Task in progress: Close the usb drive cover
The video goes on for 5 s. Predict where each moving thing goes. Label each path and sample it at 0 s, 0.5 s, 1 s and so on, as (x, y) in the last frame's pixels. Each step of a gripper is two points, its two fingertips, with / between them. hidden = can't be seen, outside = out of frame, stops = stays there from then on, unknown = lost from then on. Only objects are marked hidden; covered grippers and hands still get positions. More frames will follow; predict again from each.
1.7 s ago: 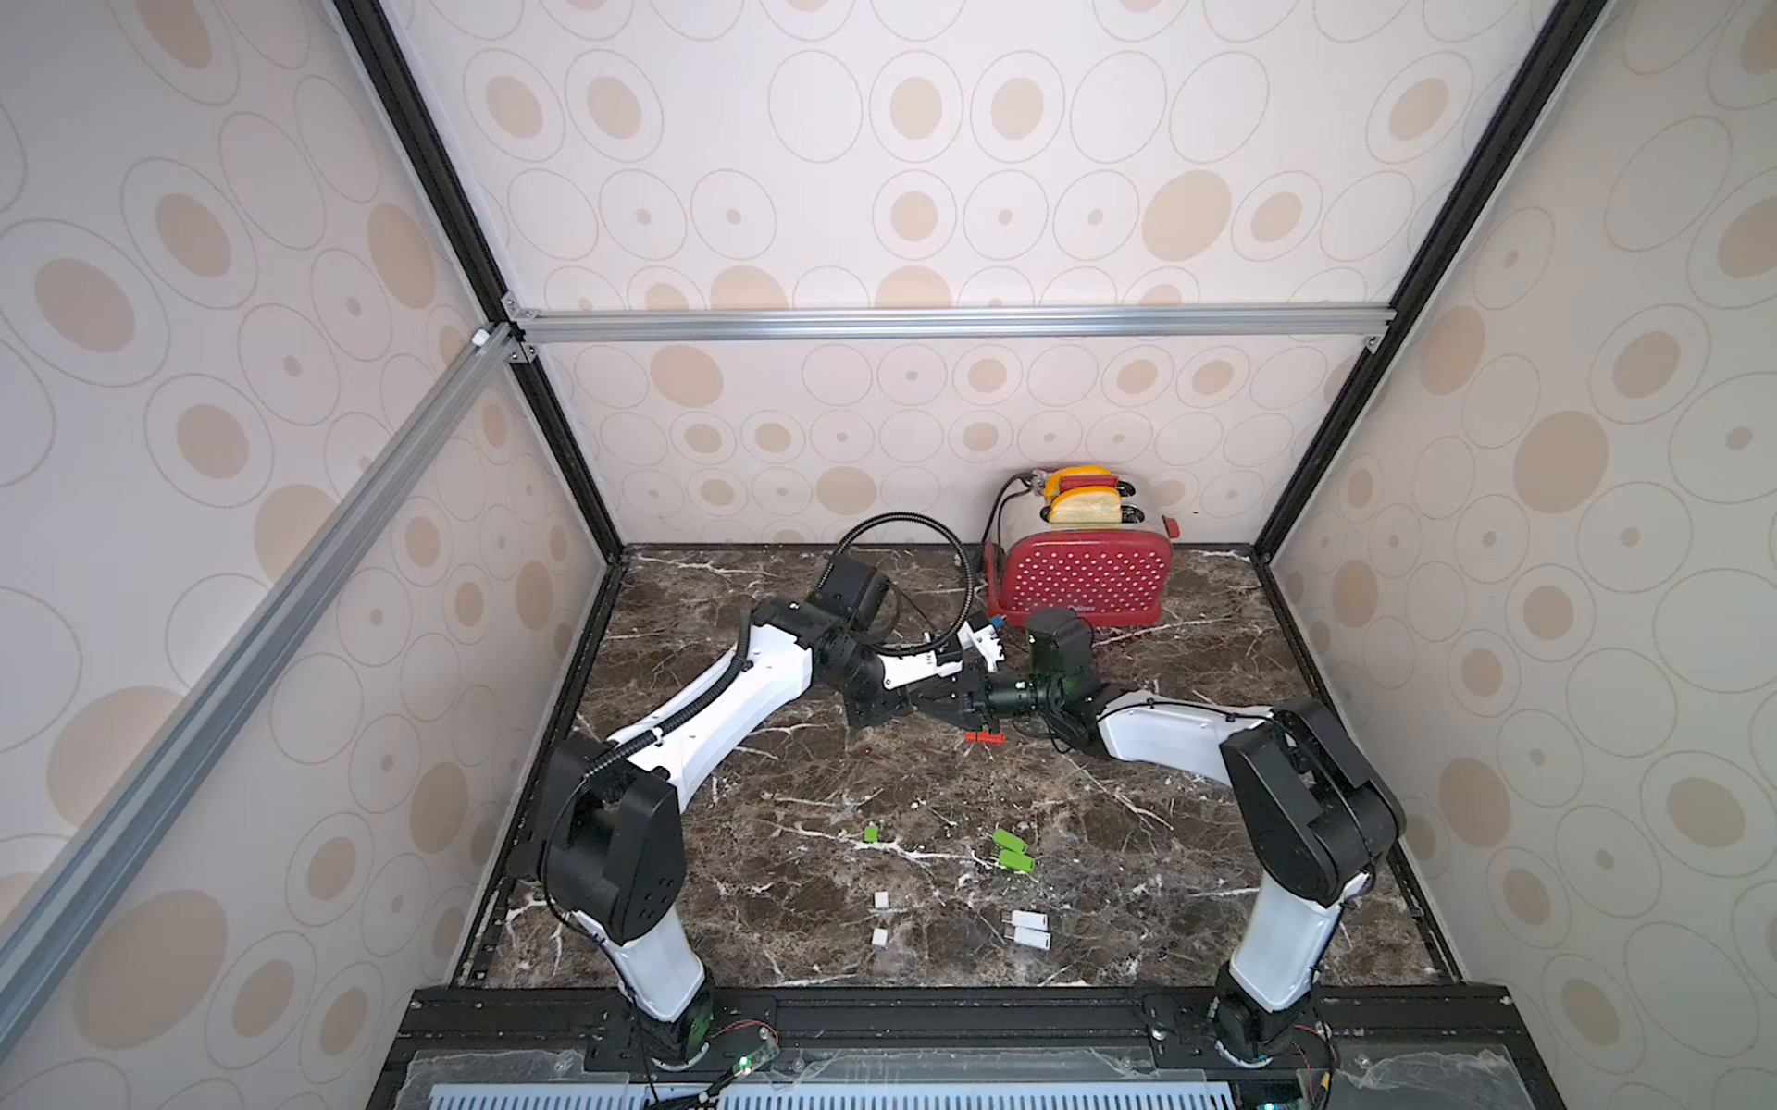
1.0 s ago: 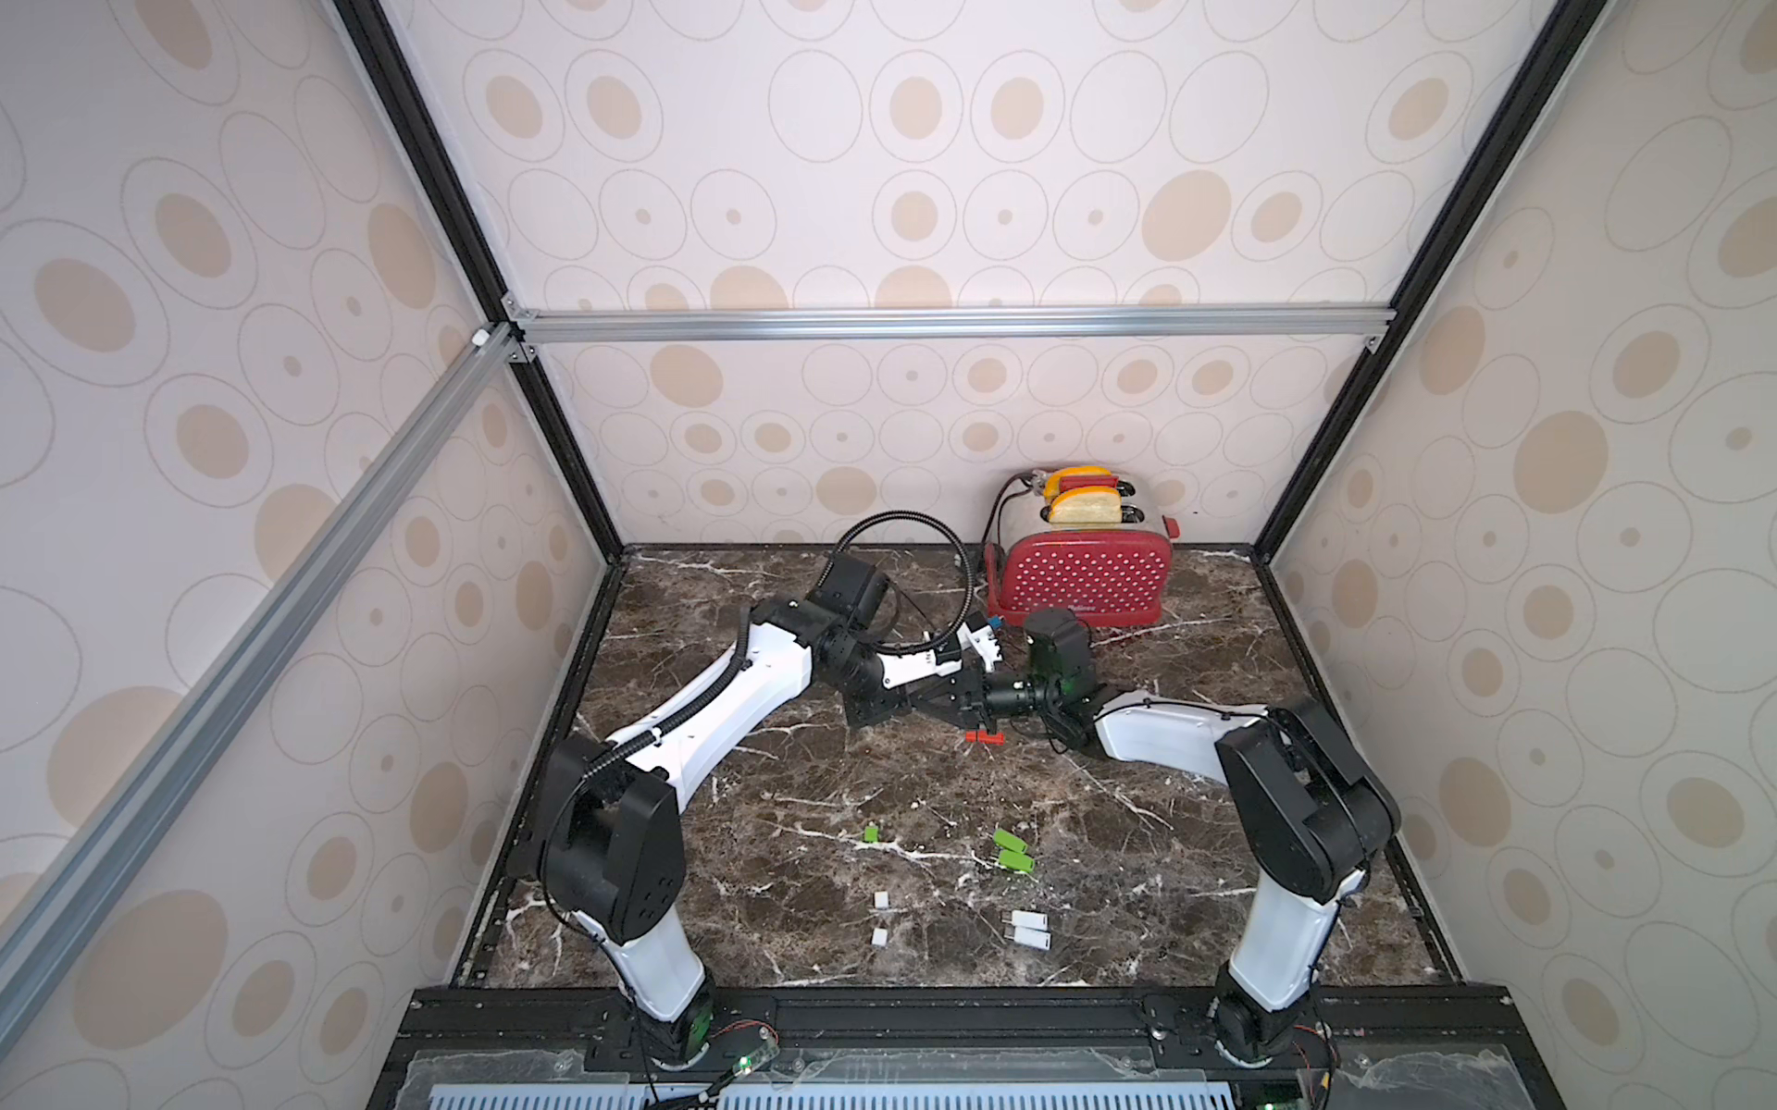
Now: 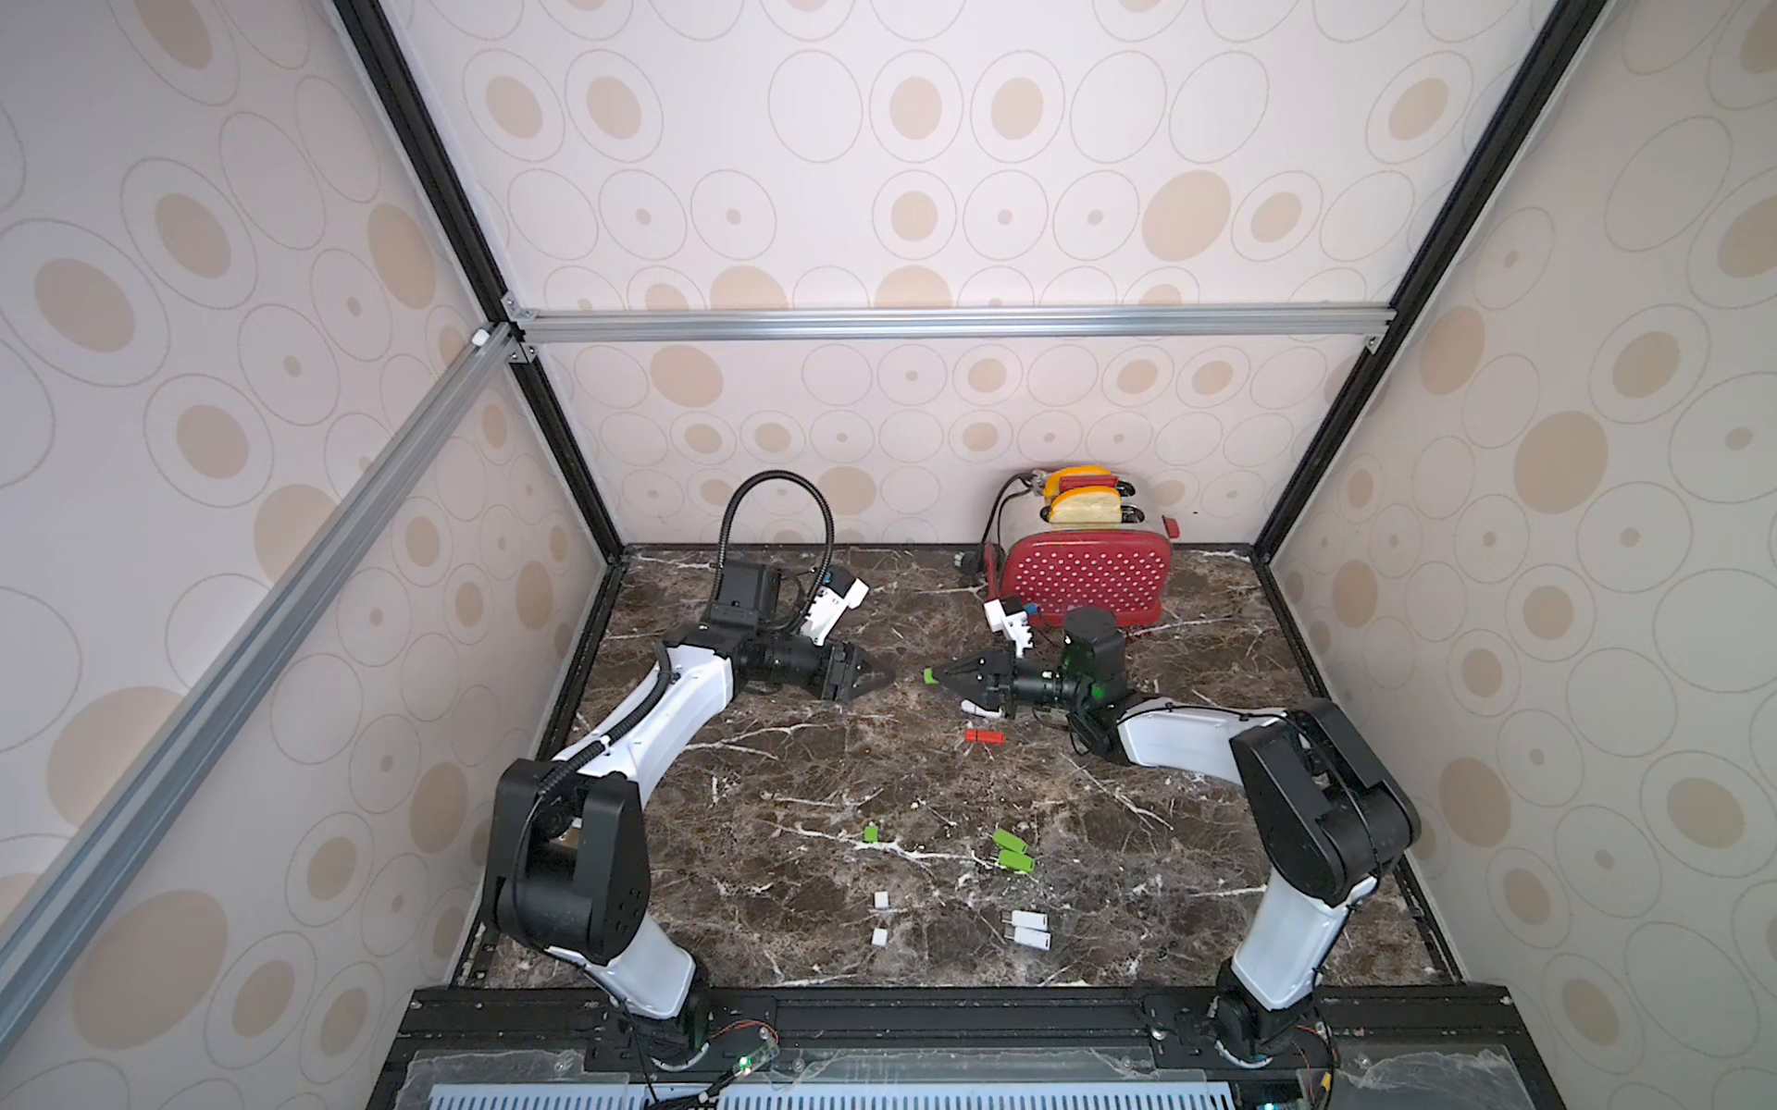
green USB cap: (930, 674) (924, 667) (917, 659) (916, 658) (916, 658) (917, 660) (917, 683) (911, 731) stops
left gripper: (886, 685)/(886, 663) (900, 677)/(900, 657) (913, 668)/(913, 651) (918, 663)/(918, 653) (916, 660)/(916, 655) (916, 664)/(916, 658) (915, 689)/(915, 680) (908, 736)/(908, 728) stops
right gripper: (933, 677)/(933, 672) (927, 670)/(927, 664) (920, 662)/(920, 656) (919, 661)/(919, 654) (920, 664)/(920, 652) (926, 669)/(926, 652) (955, 701)/(954, 684) (1010, 795)/(999, 779) (1018, 838)/(1011, 820) stops

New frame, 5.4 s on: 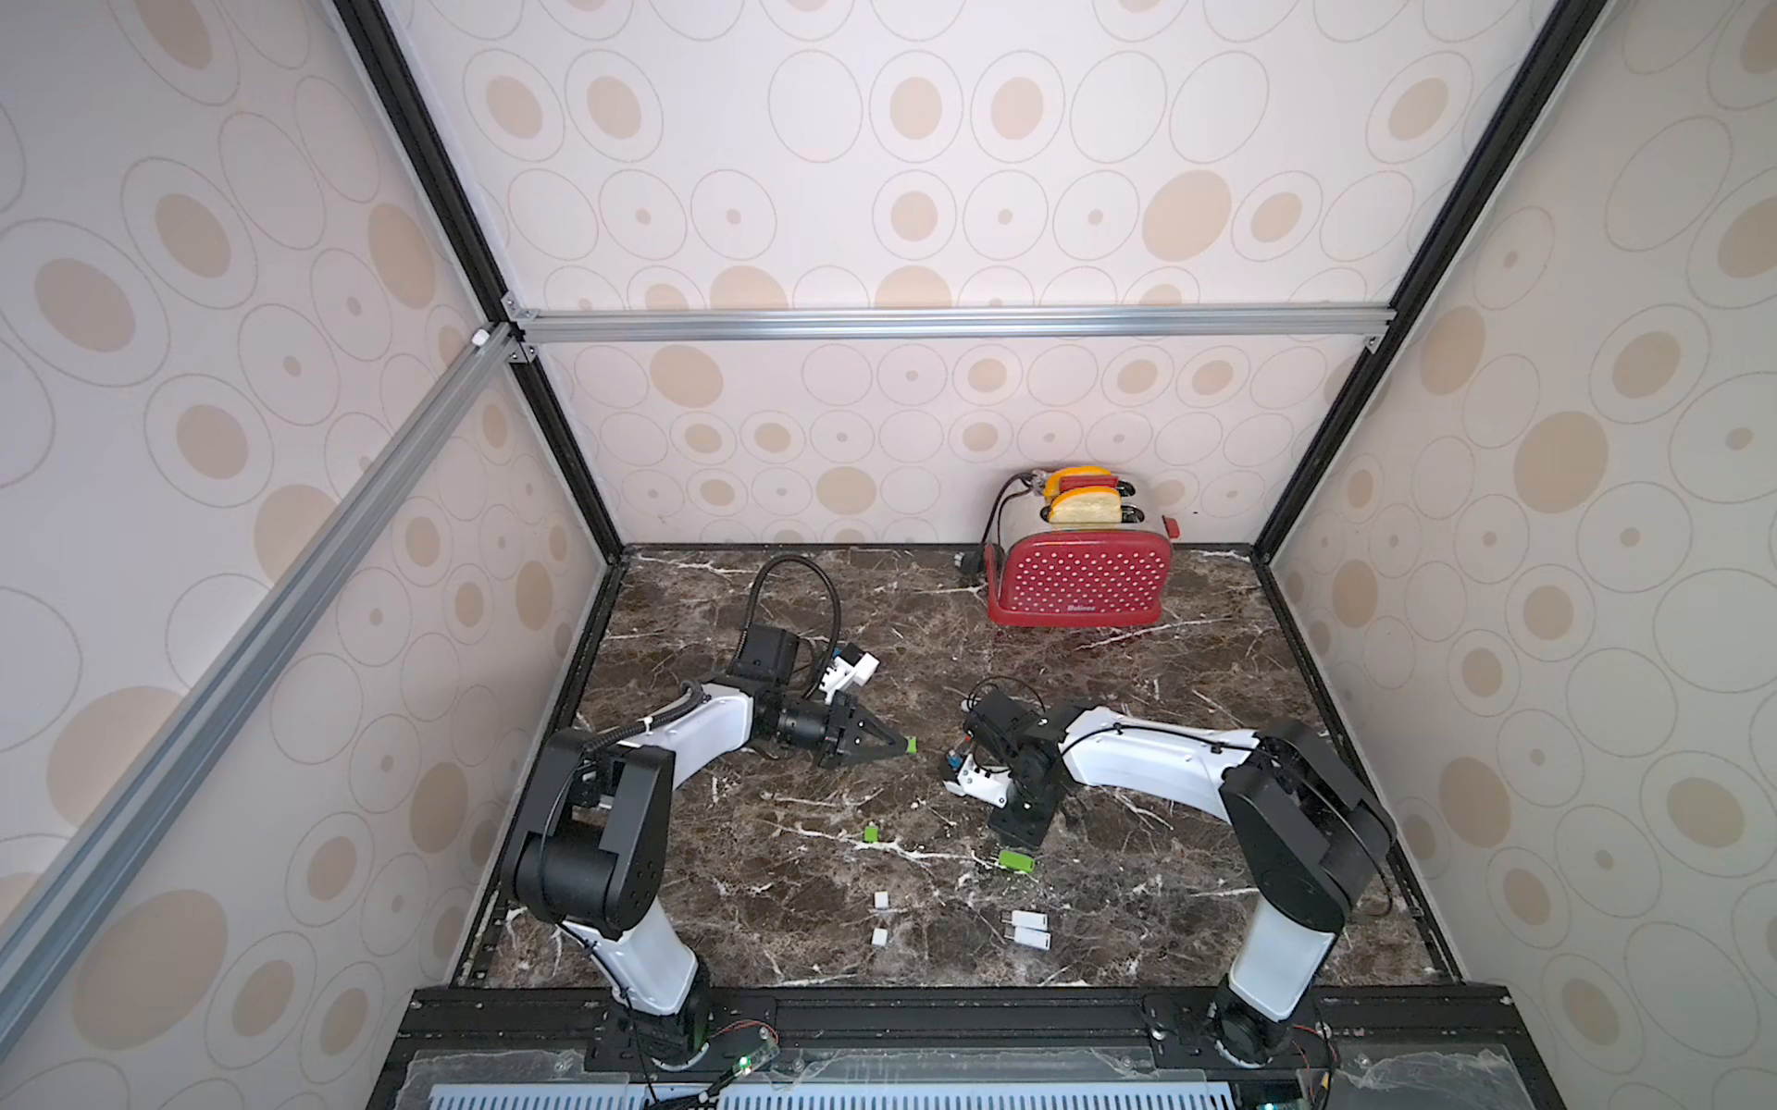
green USB cap: (911, 744) (911, 744) (914, 749) (929, 758) (938, 763) stops
left gripper: (908, 749)/(908, 741) (908, 749)/(908, 741) (911, 755)/(911, 746) (926, 761)/(926, 753) (936, 766)/(936, 758) stops
right gripper: (1011, 849)/(1016, 835) (1011, 846)/(1016, 835) (1008, 835)/(1013, 824) (986, 789)/(989, 776) (974, 777)/(977, 763) stops

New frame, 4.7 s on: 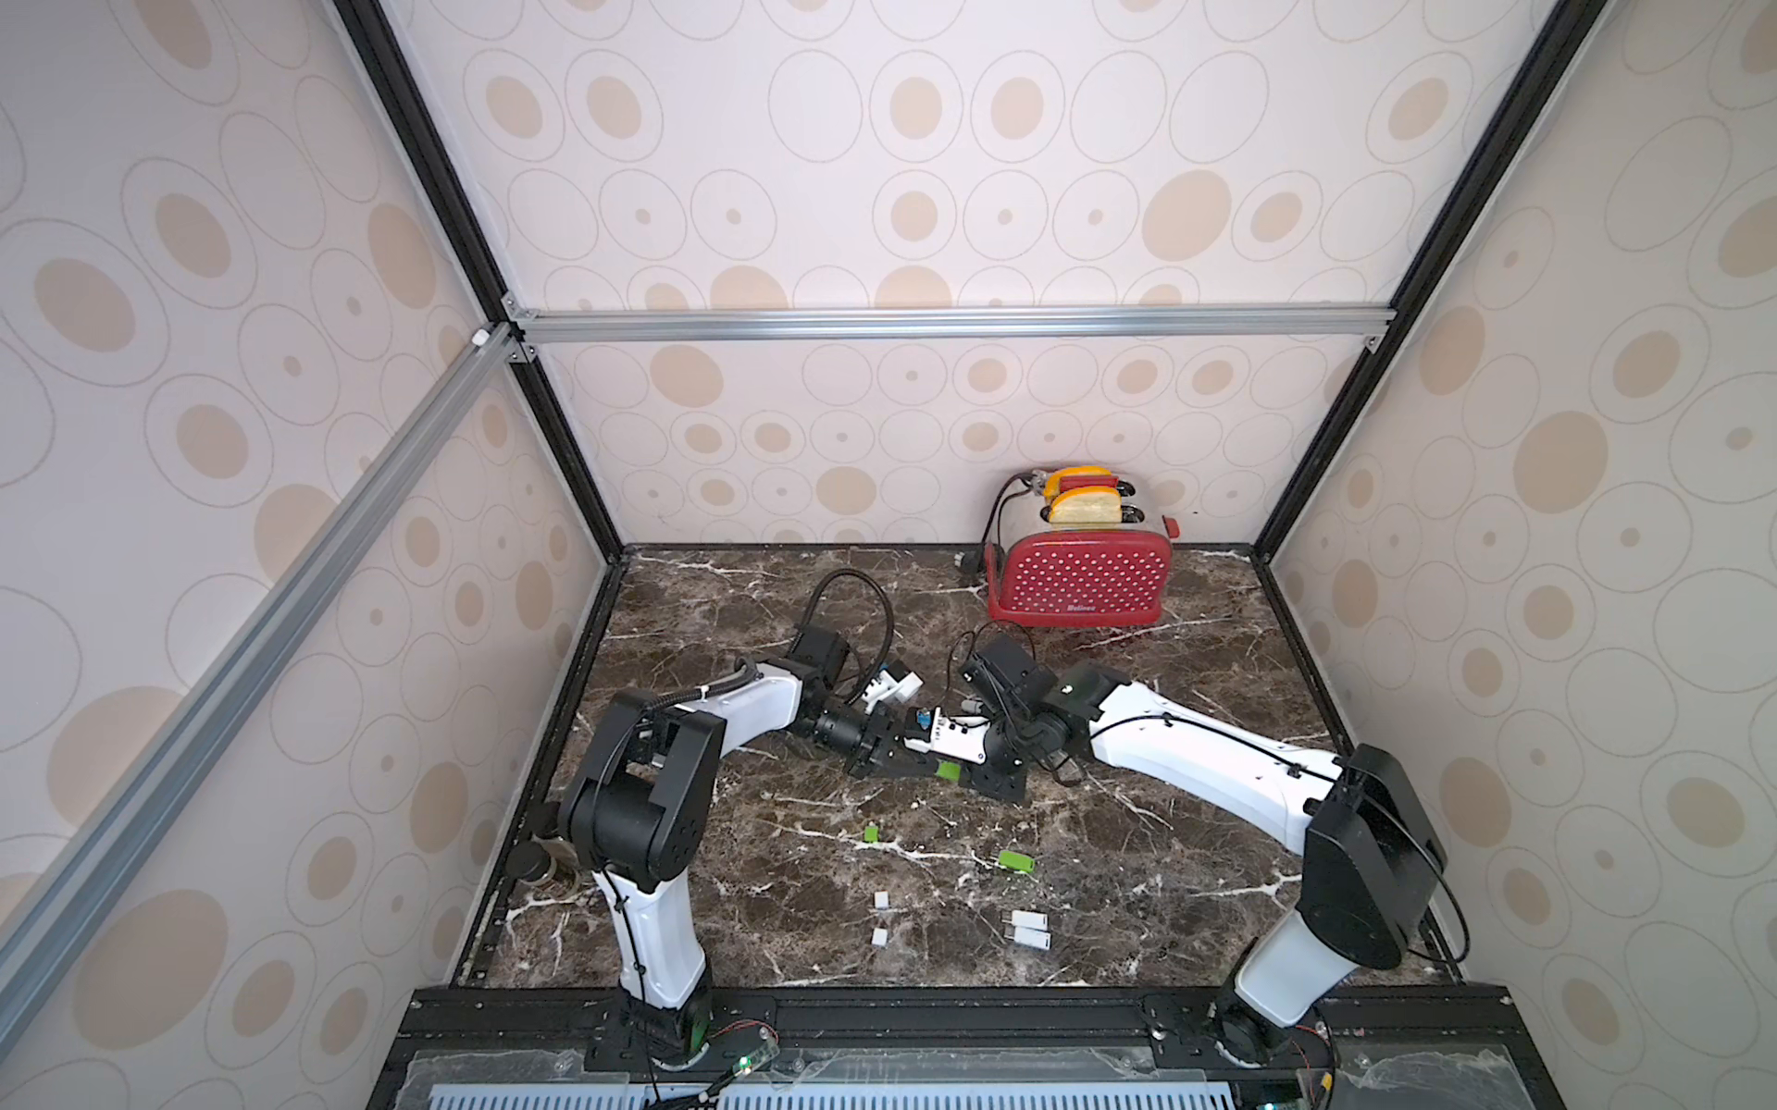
left gripper: (938, 771)/(938, 763) (941, 771)/(941, 763) (930, 771)/(936, 749) (890, 783)/(901, 762) (850, 794)/(866, 774) (842, 808)/(860, 790) (835, 821)/(853, 806) (834, 832)/(852, 817) (843, 836)/(859, 818) (852, 841)/(865, 820) (859, 844)/(869, 822)
right gripper: (963, 783)/(966, 769) (966, 780)/(969, 766) (958, 769)/(961, 755) (975, 770)/(977, 756) (991, 771)/(994, 758) (1001, 773)/(1004, 757) (1010, 774)/(1013, 755) (1020, 778)/(1023, 758) (1031, 787)/(1035, 768) (1041, 796)/(1046, 777) (1047, 802)/(1052, 783)

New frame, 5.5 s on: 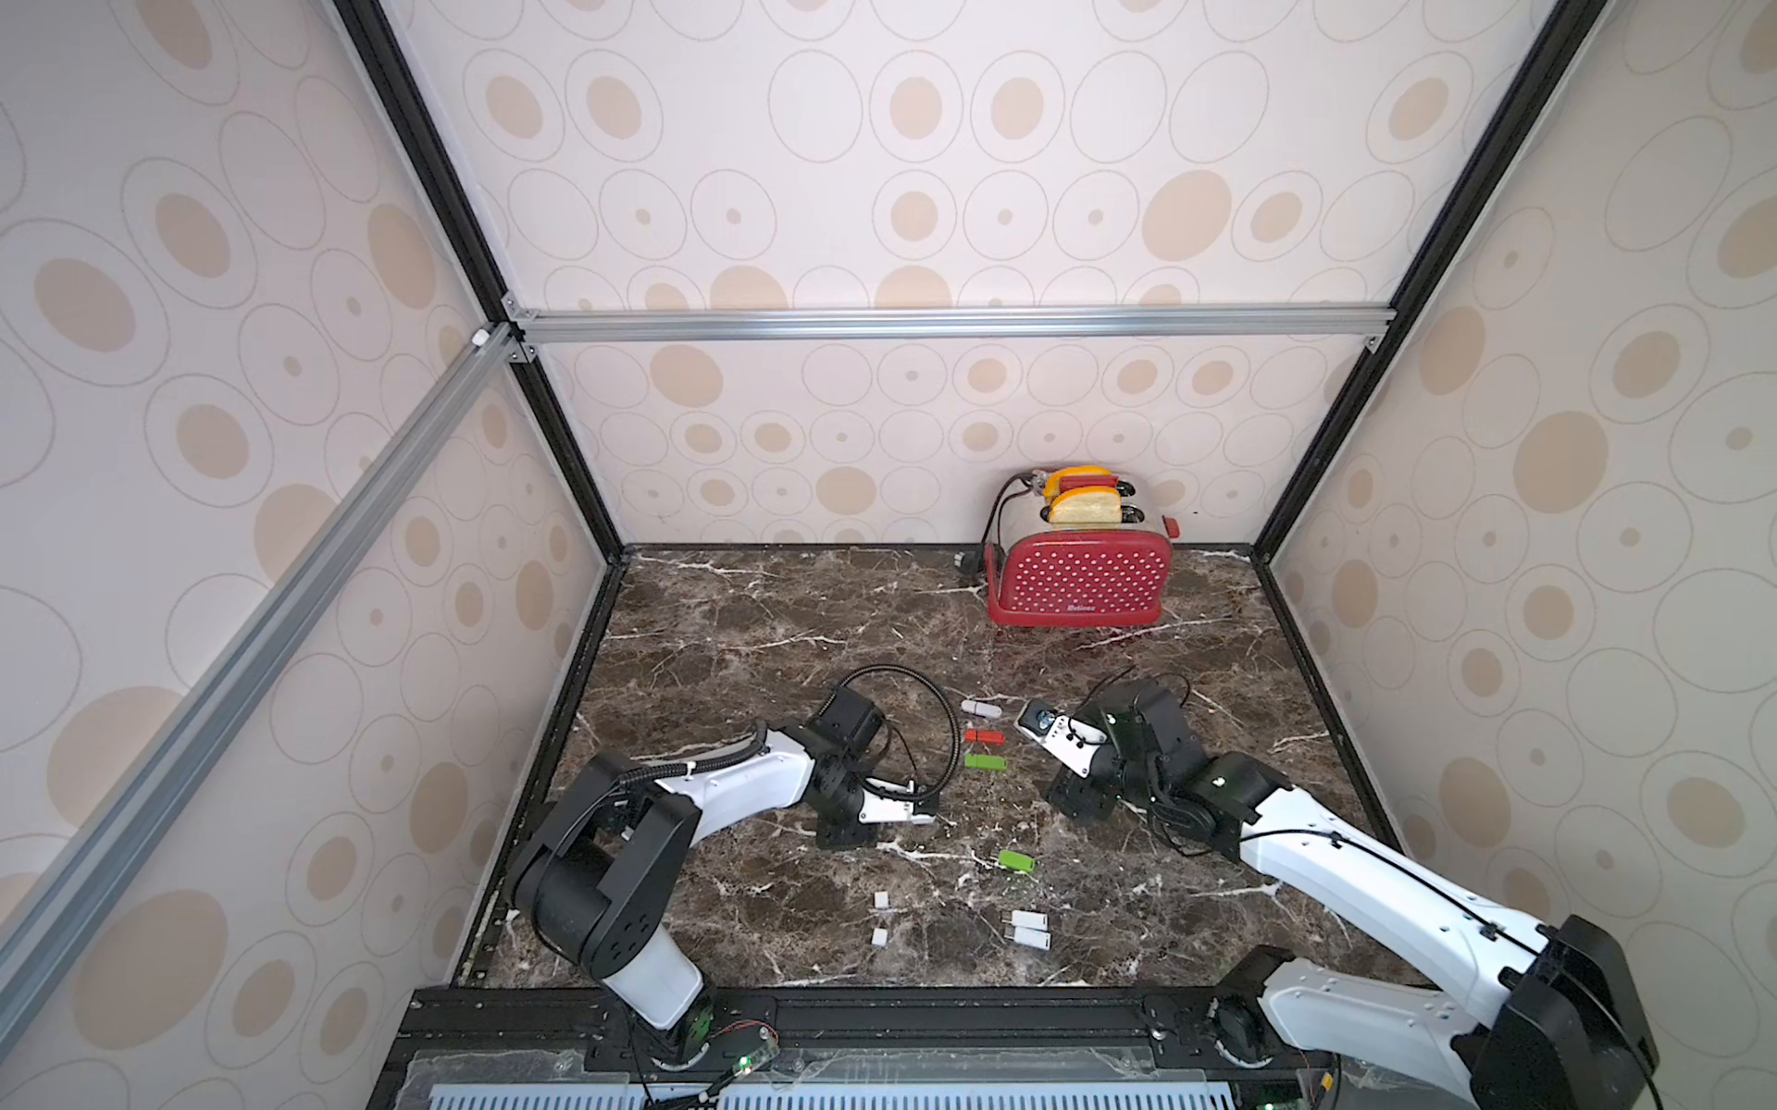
left gripper: (861, 844)/(869, 824) (863, 841)/(869, 827) (863, 839)/(869, 825) (872, 816)/(877, 802) (886, 785)/(890, 771) (900, 756)/(902, 742) (914, 727)/(914, 713) (914, 724)/(914, 710) stops
right gripper: (1047, 802)/(1052, 783) (1044, 802)/(1049, 783) (1044, 800)/(1049, 781) (1019, 774)/(1018, 756) (986, 749)/(981, 733) (958, 735)/(956, 719) (930, 721)/(930, 705) (919, 721)/(919, 705) stops

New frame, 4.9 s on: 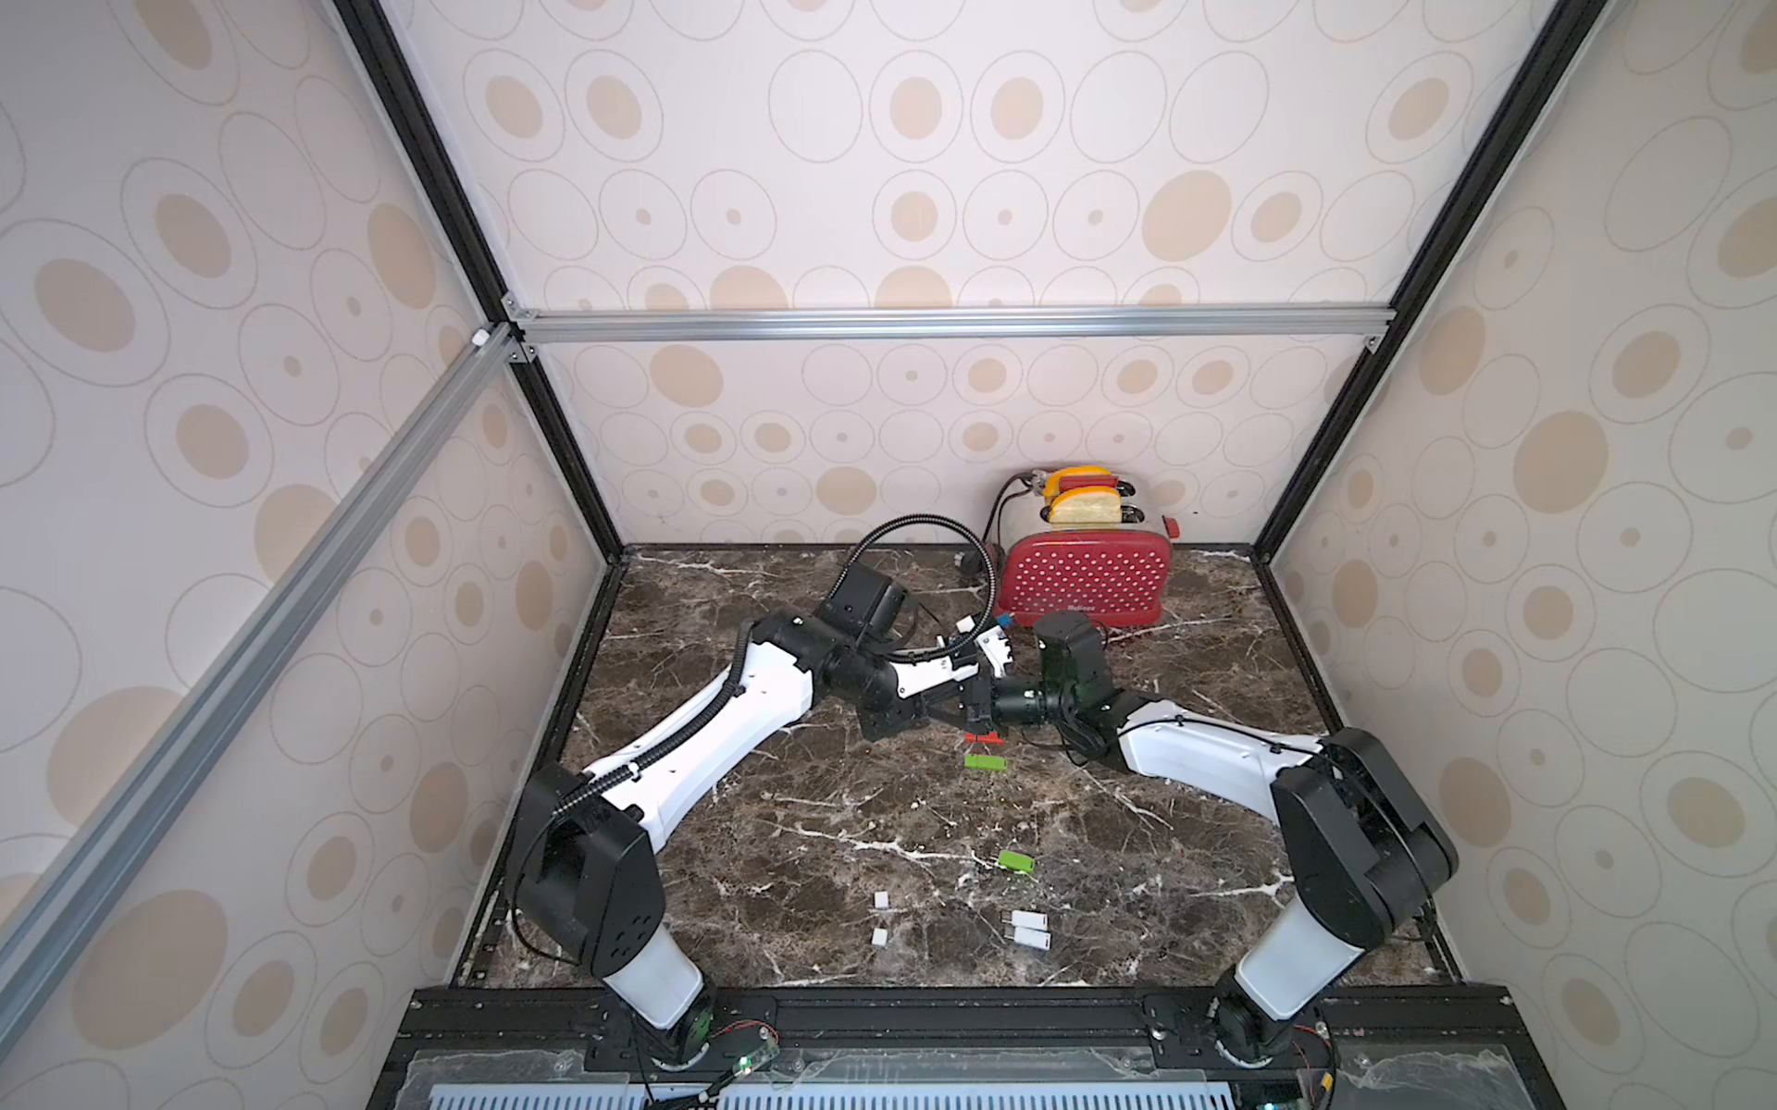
green USB cap: hidden (938, 702) (937, 693) (935, 684) (933, 674) (933, 674) (933, 674) (933, 674) (935, 682) (926, 709) (914, 737)
left gripper: (914, 721)/(914, 697) (905, 727)/(902, 702) (914, 713)/(913, 690) (924, 699)/(923, 678) (933, 685)/(933, 666) (933, 680)/(933, 672) (930, 680)/(930, 672) (930, 680)/(930, 672) (932, 688)/(932, 679) (923, 715)/(923, 706) (910, 742)/(911, 734)
right gripper: (914, 710)/(914, 705) (941, 702)/(941, 697) (939, 694)/(939, 688) (938, 685)/(938, 680) (936, 677)/(936, 672) (936, 677)/(936, 672) (936, 680)/(936, 669) (936, 683)/(938, 666) (946, 683)/(948, 666) (984, 738)/(982, 721) (1000, 818)/(992, 800)

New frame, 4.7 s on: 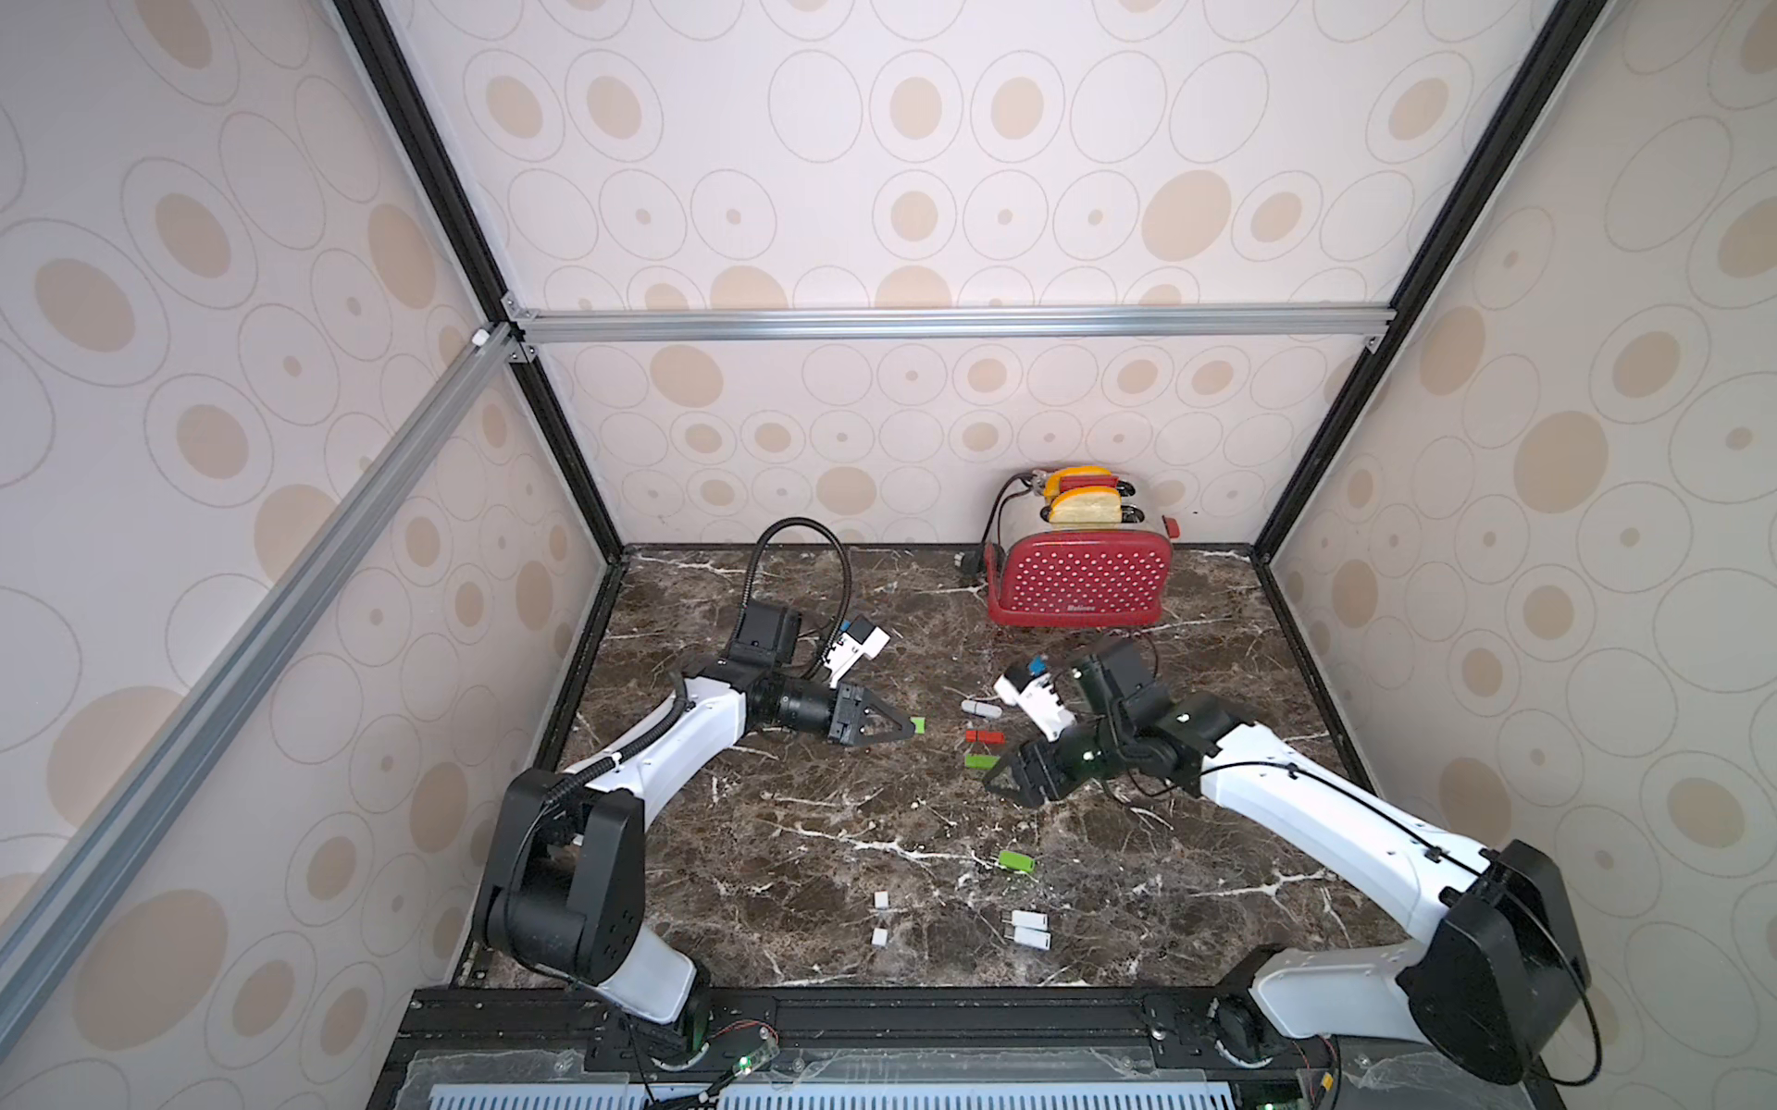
green USB cap: (919, 724) (910, 745) (905, 760) (905, 762) (905, 760) (905, 760) (905, 760) (917, 767) (935, 781) stops
green USB drive: (1013, 860) (1013, 860) (1013, 860) (1013, 860) hidden hidden hidden (991, 802) (980, 797) (968, 794) (963, 794)
left gripper: (916, 730)/(916, 721) (906, 751)/(908, 742) (900, 764)/(902, 756) (900, 766)/(902, 758) (900, 766)/(903, 758) (901, 766)/(904, 758) (902, 766)/(905, 758) (914, 771)/(917, 763) (930, 784)/(935, 776) stops
right gripper: (991, 791)/(983, 774) (1005, 836)/(999, 818) (1012, 865)/(1010, 846) (1011, 869)/(1015, 850) (1010, 866)/(1016, 850) (1009, 859)/(1015, 845) (1008, 852)/(1014, 840) (1001, 826)/(1007, 815) (987, 807)/(992, 794) (977, 805)/(982, 791) (972, 805)/(977, 791)

